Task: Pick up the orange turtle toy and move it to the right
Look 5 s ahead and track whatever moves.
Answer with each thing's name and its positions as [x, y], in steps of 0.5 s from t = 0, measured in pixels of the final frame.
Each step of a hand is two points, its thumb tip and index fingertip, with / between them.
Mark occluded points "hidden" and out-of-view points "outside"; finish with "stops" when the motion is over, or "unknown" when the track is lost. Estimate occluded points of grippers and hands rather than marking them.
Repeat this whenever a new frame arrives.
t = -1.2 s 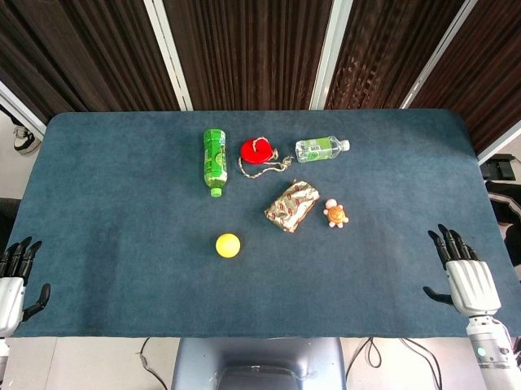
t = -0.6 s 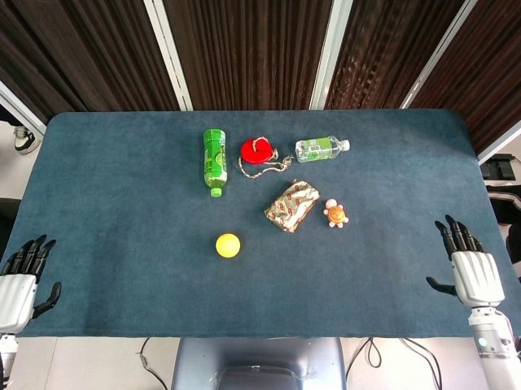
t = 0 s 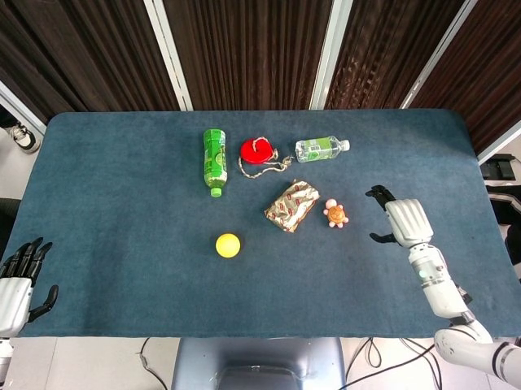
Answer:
orange turtle toy: [335, 214] [335, 214] [335, 215] [338, 219] [347, 227] [353, 234] [359, 238] [357, 236] [357, 236] [357, 238] [362, 238]
right robot hand: [370, 235]/[366, 194] [345, 232]/[340, 196] [334, 231]/[329, 203] [332, 228]/[329, 209] [336, 229]/[338, 213] [343, 238]/[345, 222] [353, 248]/[351, 226] [357, 256]/[350, 210] [357, 250]/[354, 217] [352, 248]/[353, 225] [359, 249]/[357, 223]

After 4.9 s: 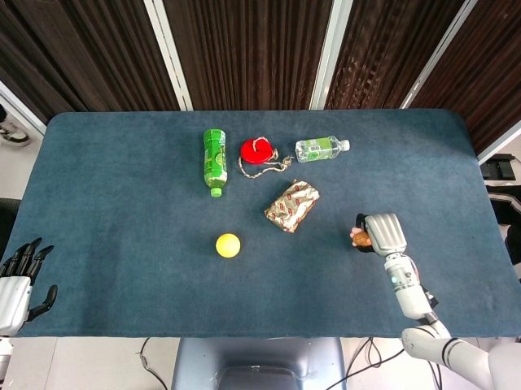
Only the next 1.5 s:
right robot hand: [357, 247]/[357, 226] [364, 258]/[356, 210] [400, 259]/[398, 213] [444, 282]/[456, 226]

